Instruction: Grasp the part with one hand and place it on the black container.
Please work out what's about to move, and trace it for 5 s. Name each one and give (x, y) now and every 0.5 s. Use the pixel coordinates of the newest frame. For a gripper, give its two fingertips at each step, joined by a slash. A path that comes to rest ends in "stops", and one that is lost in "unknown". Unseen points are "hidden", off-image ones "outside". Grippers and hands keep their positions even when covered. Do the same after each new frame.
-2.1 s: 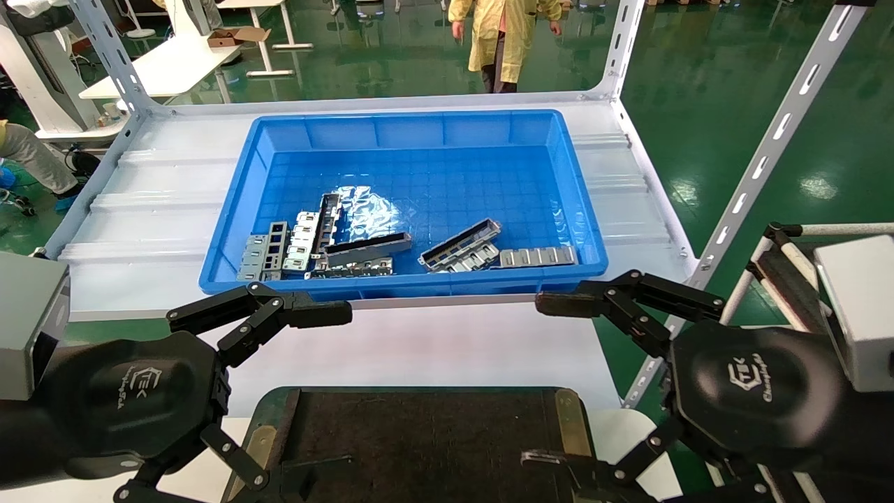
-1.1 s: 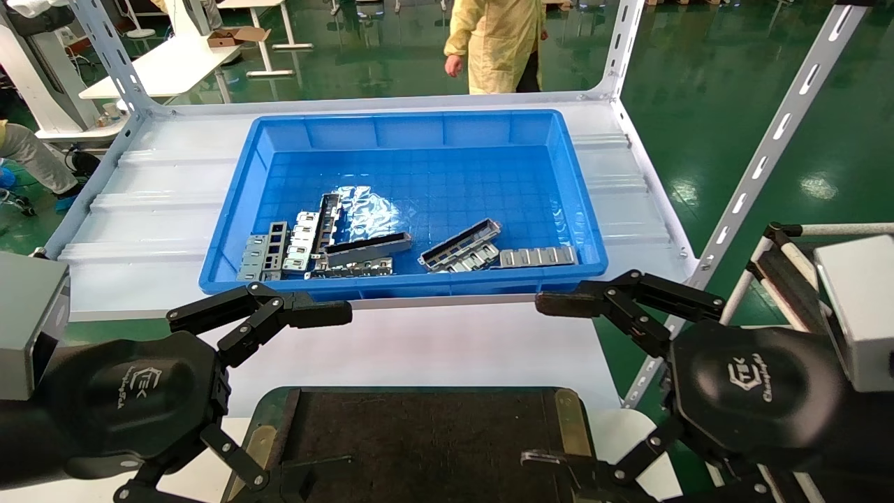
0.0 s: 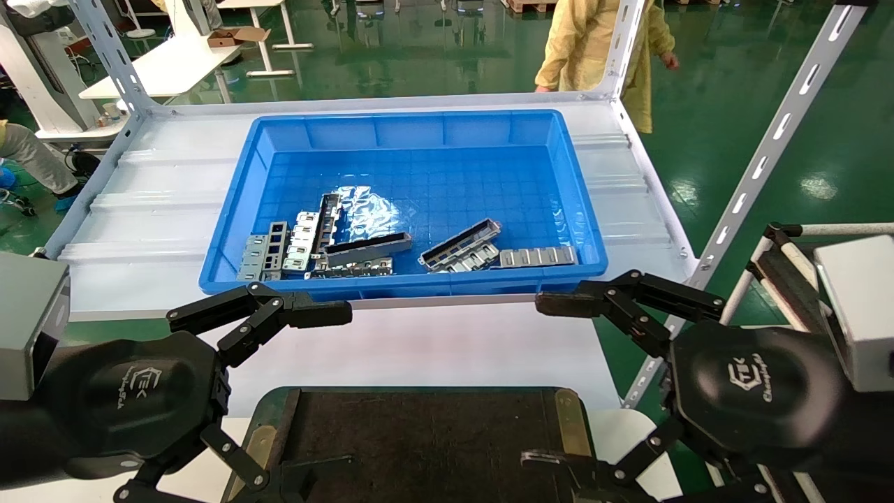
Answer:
robot's left gripper: (333, 455)/(332, 330) (343, 427)/(338, 314) (382, 329)/(363, 251) (398, 250)/(371, 194) (395, 222)/(363, 180) (380, 223)/(344, 189) (381, 231)/(346, 197) (382, 249)/(350, 214) (382, 257)/(351, 221) (381, 258)/(351, 225) (376, 254)/(355, 231)
robot's right gripper: (536, 462)/(536, 302) (536, 462)/(536, 302) (536, 462)/(536, 302) (536, 462)/(536, 302) (536, 462)/(536, 302) (536, 462)/(536, 302) (536, 462)/(536, 302) (536, 462)/(536, 302) (536, 461)/(536, 302) (530, 451)/(531, 308) (514, 419)/(516, 329)

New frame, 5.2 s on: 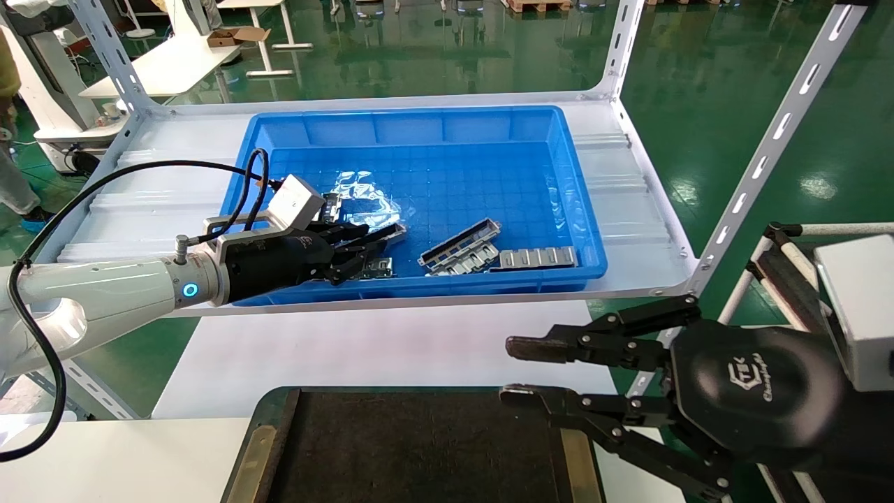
long silver metal part: (365, 243) (367, 233) (383, 187) (424, 288) (466, 389) (495, 470) (476, 473) (475, 466) (478, 457) (472, 450) (463, 448)
robot's left gripper: (375, 250)/(360, 233) (374, 230)/(367, 222) (400, 195)/(392, 186) (468, 240)/(462, 227) (489, 374)/(484, 358) (496, 477)/(487, 464) (481, 479)/(470, 473) (472, 454)/(461, 452) (480, 452)/(470, 451) (474, 447)/(464, 447) (465, 445)/(455, 446)
robot's right gripper: (508, 401)/(510, 342) (505, 378)/(506, 363) stops

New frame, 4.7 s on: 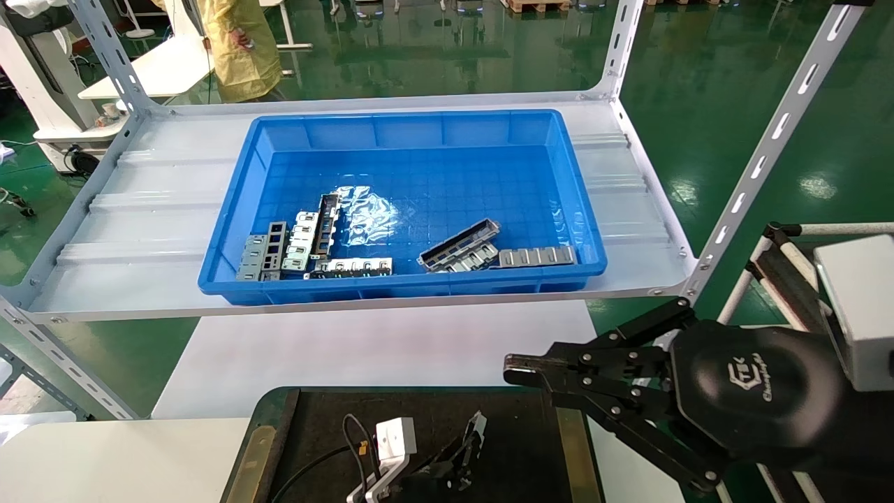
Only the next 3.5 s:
robot's left gripper: (471, 445)/(461, 446) (463, 447)/(453, 449) (458, 450)/(446, 452) (456, 439)/(432, 444) (457, 416)/(418, 422) (458, 393)/(414, 395) (469, 415)/(425, 399) (459, 467)/(420, 430)
robot's right gripper: (505, 374)/(505, 366) (505, 374)/(505, 366) (505, 378)/(506, 363) (508, 402)/(510, 342) (522, 439)/(524, 315) (535, 459)/(535, 303) stops

